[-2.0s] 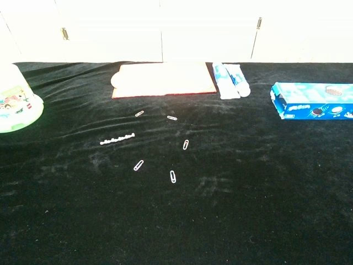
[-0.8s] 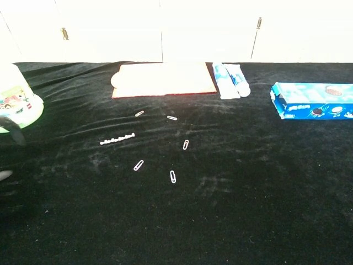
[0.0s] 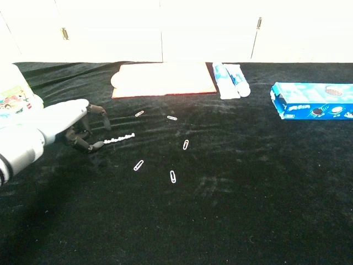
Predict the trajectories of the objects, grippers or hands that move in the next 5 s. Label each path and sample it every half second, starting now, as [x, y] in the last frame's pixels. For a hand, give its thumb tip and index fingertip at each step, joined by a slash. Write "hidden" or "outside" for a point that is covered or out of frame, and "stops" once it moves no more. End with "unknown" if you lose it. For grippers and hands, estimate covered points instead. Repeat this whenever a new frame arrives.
silver magnetic stick: [117, 139] [117, 139] [117, 139] [116, 142] [117, 144] [125, 143] [135, 160] [132, 159] [126, 158] [150, 168] [161, 172]
silver paper clip: [138, 165] [138, 165] [138, 165] [138, 165] [138, 165] [138, 165] [138, 165] [138, 165] [136, 163] [161, 174] [170, 178]
left robot hand: [103, 143]/[109, 130] [120, 149]/[124, 135] [112, 146]/[115, 134] [111, 146]/[109, 142] [111, 147]/[109, 142] [118, 147]/[117, 141] [127, 163]/[126, 158] [125, 161]/[124, 156] [119, 160]/[118, 155] [141, 170]/[141, 165] [152, 173]/[152, 168]

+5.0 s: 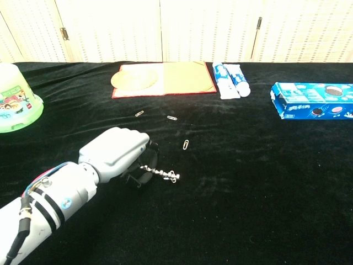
silver magnetic stick: [161, 172] [158, 165] [157, 147] [163, 140] [174, 142] [179, 143] [173, 135] [141, 121] [126, 137] [112, 156] [111, 155]
silver paper clip: [170, 178] [167, 171] [166, 153] [172, 145] [182, 147] [187, 147] [181, 140] [149, 125] [133, 140] [116, 159] [117, 158]
silver paper clip: [173, 177] [171, 171] [169, 152] [175, 145] [185, 147] [190, 147] [184, 140] [153, 125] [138, 140] [121, 162] [122, 162]
silver paper clip: [186, 145] [186, 145] [186, 145] [186, 145] [186, 145] [186, 144] [180, 135] [149, 121] [135, 136] [127, 159] [129, 159]
left robot hand: [152, 173]/[152, 168] [149, 166]/[149, 161] [149, 149]/[149, 144] [156, 142]/[156, 137] [166, 144]/[166, 139] [171, 144]/[172, 139] [165, 137]/[166, 132] [132, 123]/[133, 118] [115, 137]/[123, 102] [110, 146]/[124, 86] [18, 157]/[44, 79]

